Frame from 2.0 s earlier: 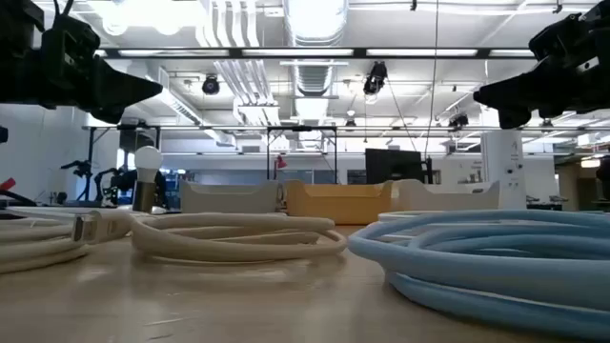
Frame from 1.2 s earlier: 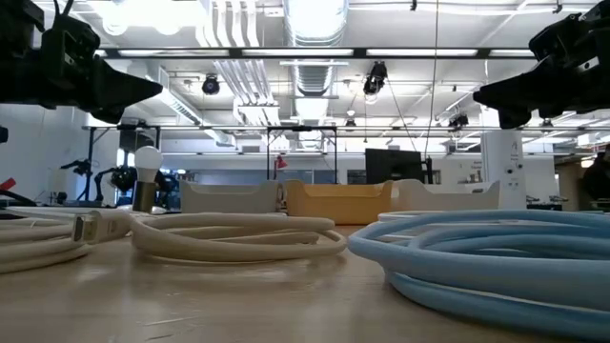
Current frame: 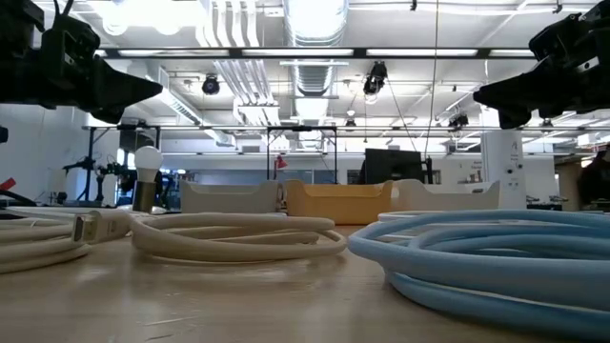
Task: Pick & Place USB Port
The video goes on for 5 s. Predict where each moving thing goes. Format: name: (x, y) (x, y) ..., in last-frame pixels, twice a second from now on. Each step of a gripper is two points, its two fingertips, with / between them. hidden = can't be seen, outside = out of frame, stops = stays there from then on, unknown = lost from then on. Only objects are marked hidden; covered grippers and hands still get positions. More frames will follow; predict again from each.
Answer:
white coiled USB cable: (72, 216) (72, 216) (72, 216) (72, 216) (72, 216) (72, 216) (72, 216) (72, 216) (72, 216) (72, 216) (116, 196)
robot's left gripper: (158, 102)/(158, 102) (158, 102)/(158, 102) (158, 103)/(158, 103) (158, 103)/(158, 103) (162, 89)/(162, 89) (161, 99)/(160, 96) (173, 101)/(171, 91) (136, 139)/(128, 128) (99, 193)/(99, 182) (103, 228)/(102, 226) (130, 190)/(130, 189)
robot's right gripper: (480, 94)/(475, 97) (480, 94)/(475, 97) (480, 94)/(475, 97) (480, 89)/(475, 92) (479, 60)/(474, 65) (481, 47)/(471, 60) (448, 54)/(441, 67) (420, 75)/(416, 87) (355, 102)/(355, 110) (305, 116)/(308, 122) (296, 127)/(299, 132)

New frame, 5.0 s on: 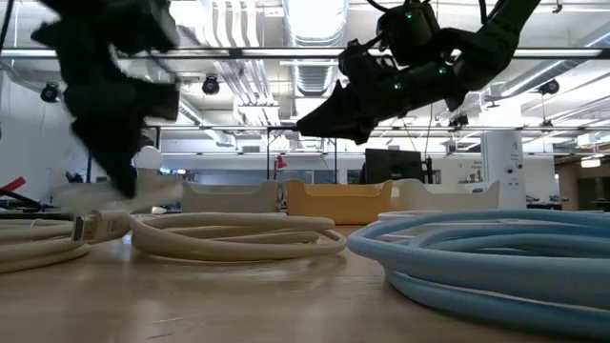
white coiled USB cable: (116, 196) (202, 139) (229, 156) (226, 184) (230, 186) (234, 189) stops
white coiled USB cable: (437, 224) (437, 224) (437, 224) (437, 224) (437, 224) (437, 224) (437, 224) (437, 224) (436, 222) (411, 204) (356, 169)
robot's left gripper: (130, 190)/(130, 189) (230, 104)/(231, 104) (238, 168)/(240, 170) (238, 195)/(239, 197) (234, 187)/(238, 196) (238, 172)/(244, 181) (257, 137)/(262, 144) (240, 116)/(243, 121) (224, 134)/(228, 137) (237, 130)/(241, 127) (245, 123)/(250, 110)
robot's right gripper: (296, 127)/(299, 132) (296, 123)/(299, 129) (296, 123)/(299, 130) (297, 124)/(300, 131) (297, 126)/(300, 132) (298, 129)/(301, 135) (322, 150)/(322, 155) (398, 176)/(394, 179) (431, 220)/(427, 217) (421, 231)/(420, 229) (357, 159)/(357, 159)

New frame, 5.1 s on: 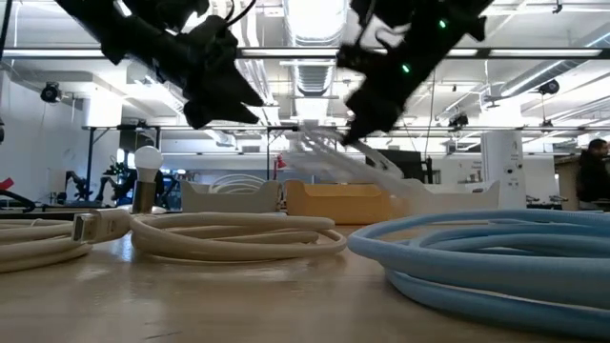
white coiled USB cable: (345, 162) (323, 133) (319, 118) (318, 110) (314, 104) (296, 109) (278, 113) (257, 125) (247, 145) (244, 162) (240, 173)
robot's left gripper: (252, 120)/(257, 106) (258, 124)/(263, 108) (264, 113)/(268, 95) (273, 96)/(275, 76) (277, 85)/(278, 69) (270, 95)/(270, 95) (243, 113)/(243, 113) (231, 100)/(231, 100) (227, 135)/(228, 135) (230, 153)/(231, 151) (208, 162)/(214, 160)
robot's right gripper: (341, 142)/(341, 142) (329, 117)/(329, 117) (319, 104)/(319, 104) (315, 97)/(315, 97) (307, 88)/(307, 88) (304, 90)/(310, 88) stops

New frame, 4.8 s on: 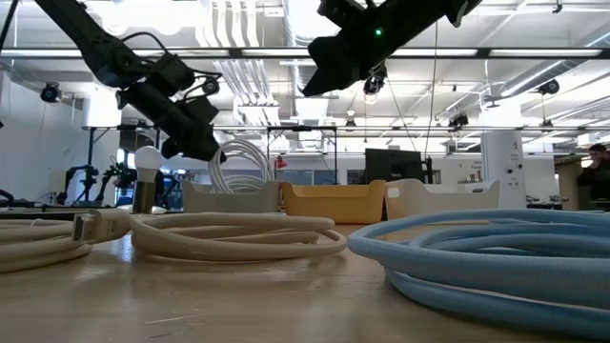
blue coiled USB cable: (246, 221) (246, 221) (246, 221) (246, 221) (246, 221) (246, 221) (287, 168) (327, 141) (351, 165) (350, 176) (353, 189)
robot's left gripper: (215, 161)/(220, 159) (200, 156)/(208, 155) (201, 107)/(208, 104) (214, 87)/(214, 78) (218, 84)/(214, 72) (217, 85)/(214, 74) (214, 96)/(211, 84) stops
robot's right gripper: (305, 94)/(312, 91) (297, 93)/(304, 92) (297, 93)/(304, 92) (281, 84)/(284, 88) (237, 164)/(241, 165) (234, 233)/(238, 226) (276, 191)/(277, 190) (314, 119)/(315, 119) (332, 162)/(333, 162) (325, 168)/(326, 168) (323, 174)/(329, 172)

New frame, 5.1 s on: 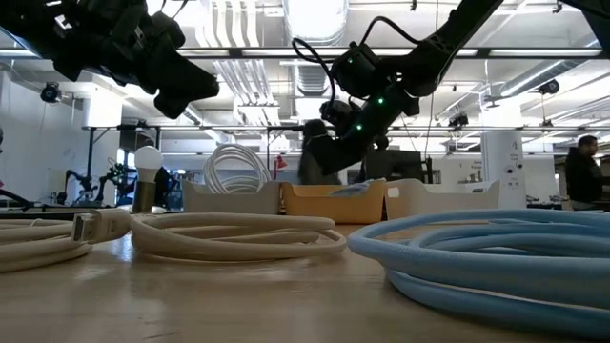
blue coiled USB cable: (524, 227) (524, 227) (524, 227) (524, 227) (524, 227) (490, 198) (450, 164) (408, 132) (341, 133) (337, 172) (337, 187)
robot's right gripper: (322, 175)/(330, 172) (323, 162)/(333, 158) (396, 157)/(406, 157) (470, 219)/(482, 216) (500, 215)/(513, 210) (510, 226)/(526, 220) (487, 221)/(489, 221) (380, 123)/(382, 122) (319, 131)/(321, 131) (313, 184)/(314, 183) (314, 186)/(320, 181)

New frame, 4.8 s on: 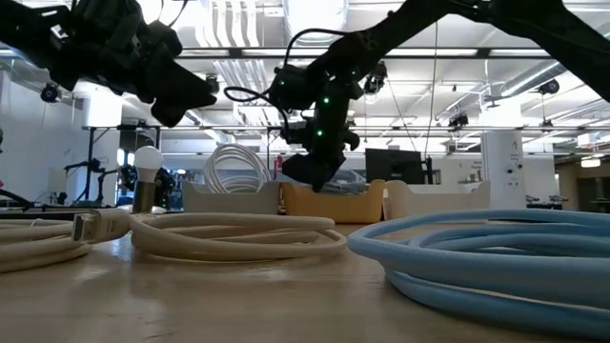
blue coiled USB cable: (510, 269) (510, 269) (510, 269) (510, 269) (510, 269) (510, 269) (510, 268) (509, 266) (499, 261) (448, 239) (397, 217)
beige coiled USB cable: (237, 238) (237, 238) (237, 238) (237, 238) (237, 238) (237, 238) (237, 238) (237, 238) (234, 238) (220, 236) (205, 234)
beige coiled USB cable: (33, 245) (33, 245) (33, 245) (33, 245) (33, 245) (33, 245) (33, 245) (33, 245) (32, 245) (25, 244) (18, 243)
robot's right gripper: (317, 191)/(320, 188) (313, 180)/(320, 175) (333, 154)/(337, 149) (367, 144)/(364, 146) (466, 135)/(458, 148) (510, 208)/(497, 219) (497, 226)/(485, 236) (476, 226)/(467, 233) (485, 233)/(473, 243) (441, 237)/(433, 238) (407, 234)/(407, 234)

